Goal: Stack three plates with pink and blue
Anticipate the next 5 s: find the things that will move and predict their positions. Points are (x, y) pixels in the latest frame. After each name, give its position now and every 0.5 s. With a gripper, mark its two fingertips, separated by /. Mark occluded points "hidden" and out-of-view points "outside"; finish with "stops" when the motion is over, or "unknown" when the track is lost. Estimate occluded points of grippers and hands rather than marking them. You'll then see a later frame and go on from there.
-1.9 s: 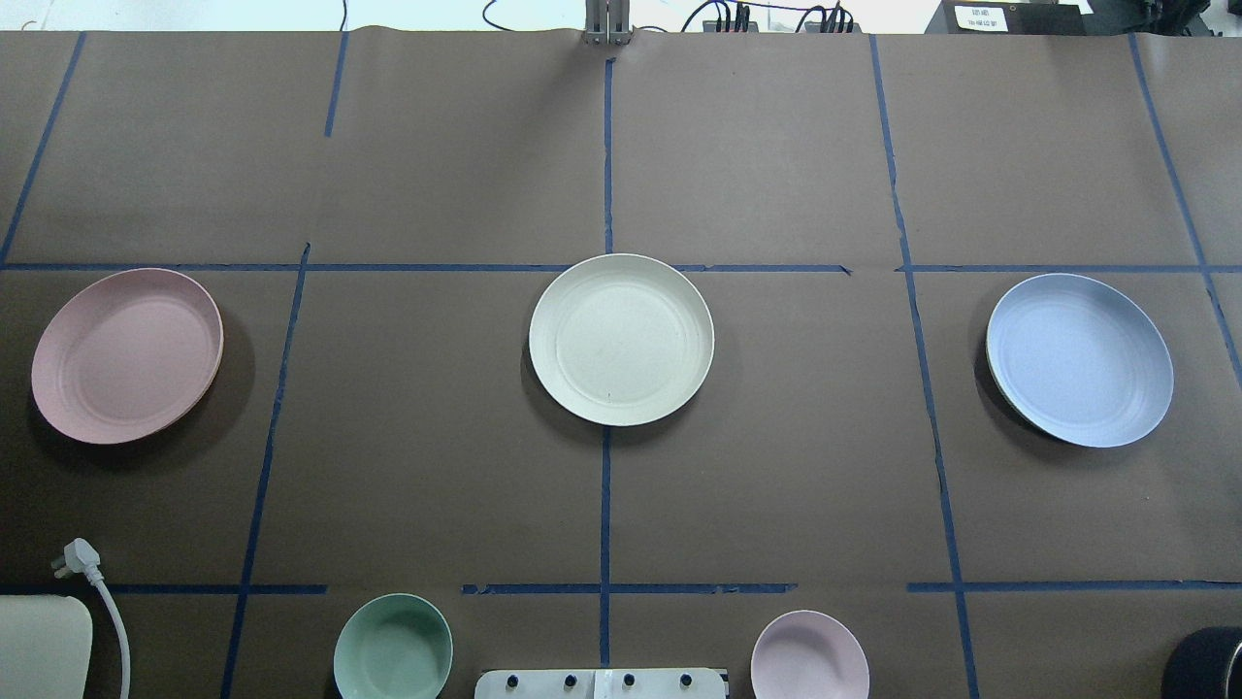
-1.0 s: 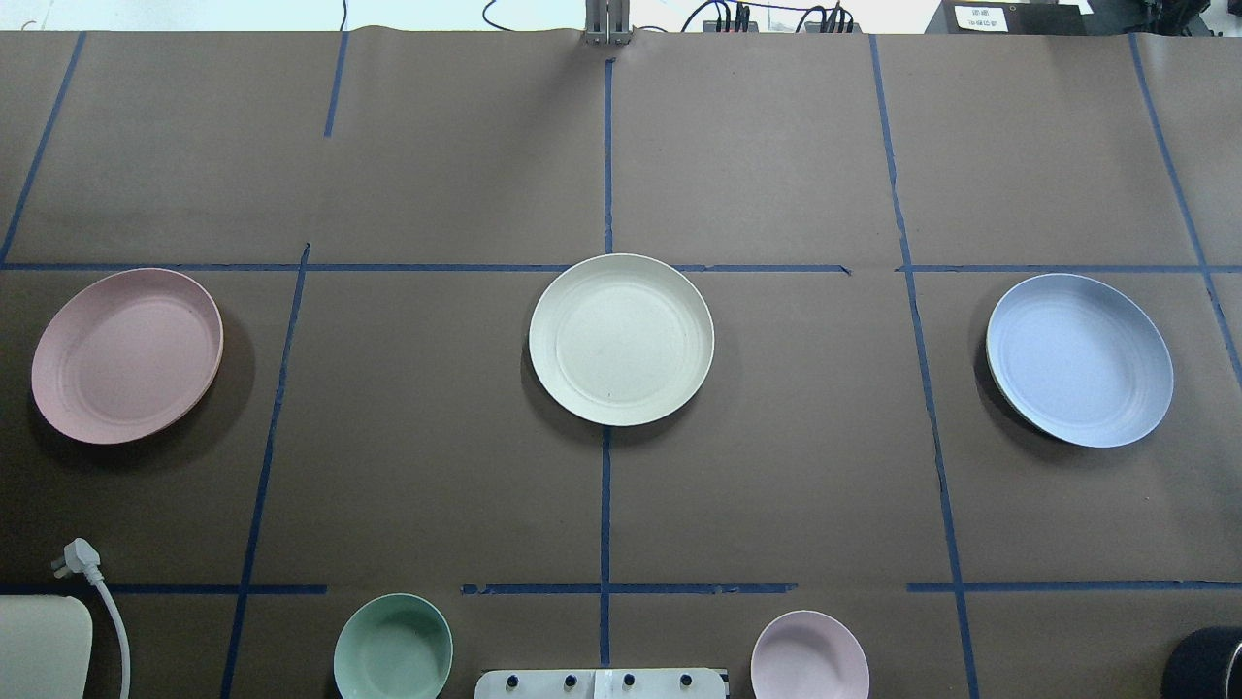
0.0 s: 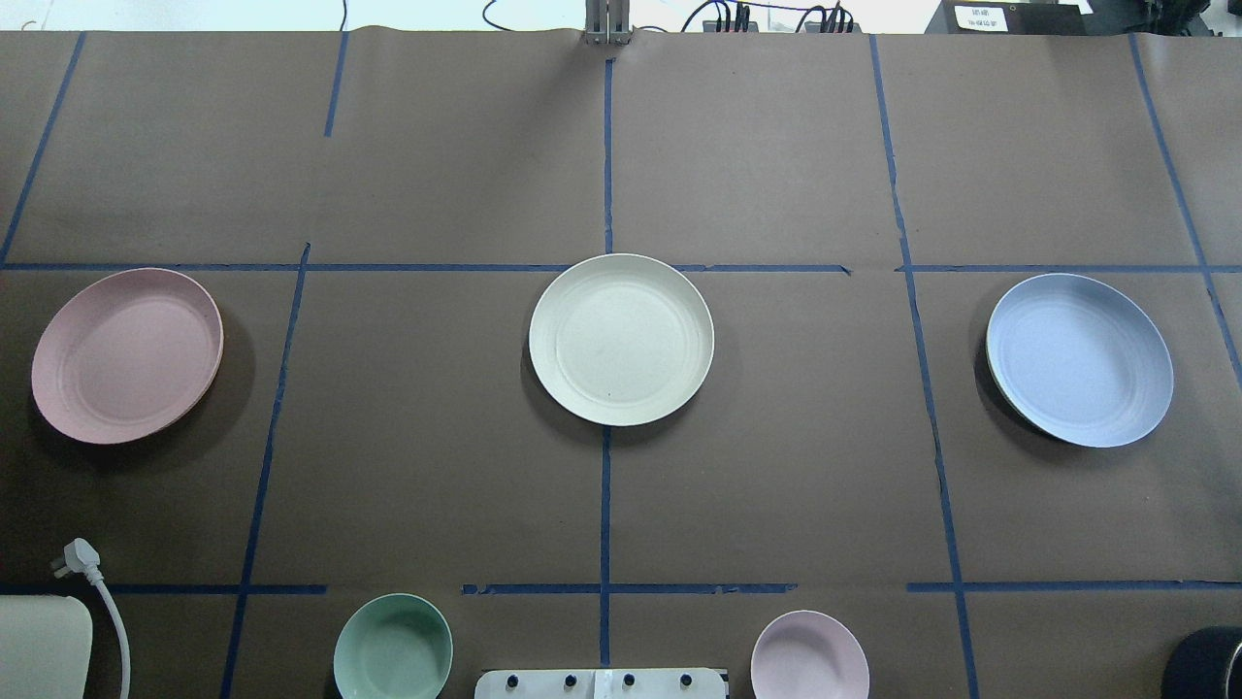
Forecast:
pink plate: (128, 355) (128, 356) (130, 359) (159, 350) (347, 277) (499, 300) (618, 336) stops
robot's left gripper: outside/(9, 355) (9, 374)/(69, 370) (43, 377)/(65, 374) (80, 359)/(84, 358) (250, 295)/(253, 293) (450, 315)/(454, 313) (530, 349)/(533, 348) (525, 349)/(535, 346) (407, 322)/(468, 314) (170, 249)/(231, 258) outside

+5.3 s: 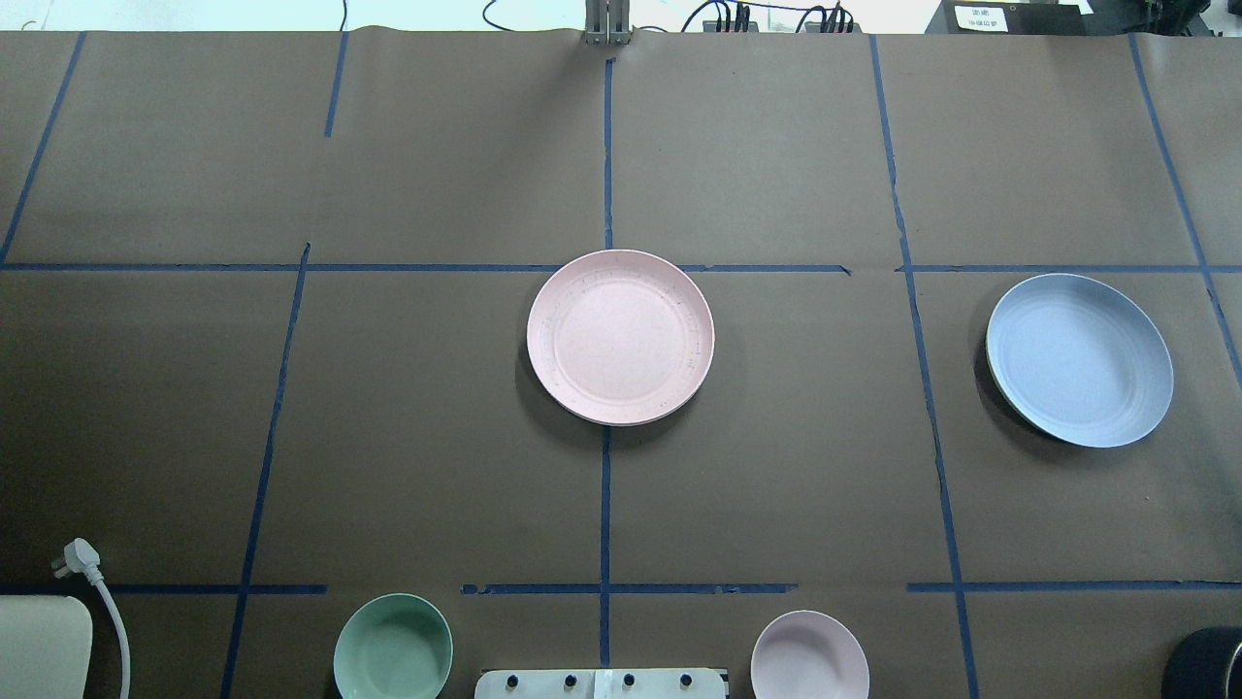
blue plate: (1079, 359) (1079, 359) (1079, 359) (1079, 359) (1036, 335) (953, 295) (768, 272) (665, 303) (620, 329) stops
robot's right gripper: outside (1207, 320)/outside (1137, 358)/(1199, 362) (1144, 370)/(1174, 372) (1140, 364)/(1145, 364) (1040, 300)/(1043, 301) (840, 292)/(843, 294) (726, 336)/(729, 337) (707, 340)/(714, 343) (732, 297)/(792, 316) (948, 209)/(1021, 211)

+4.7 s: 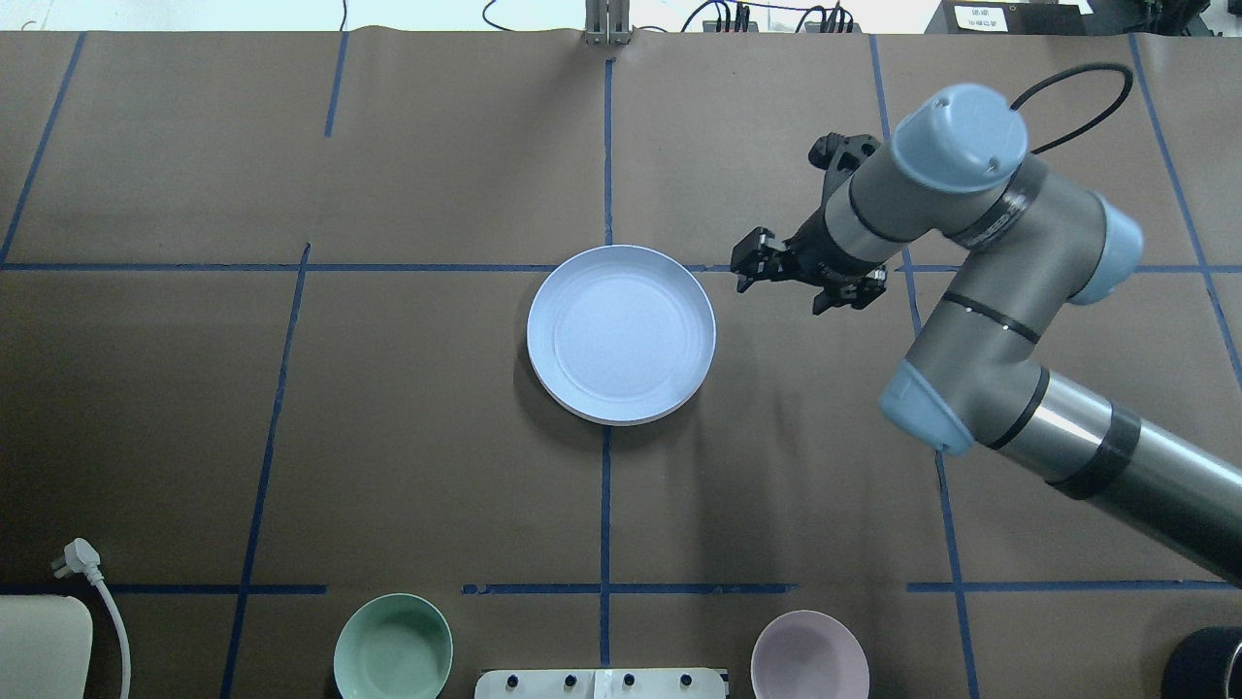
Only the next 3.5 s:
robot's right gripper: (800, 257)/(871, 271) (1083, 189)/(1156, 181) outside outside stops

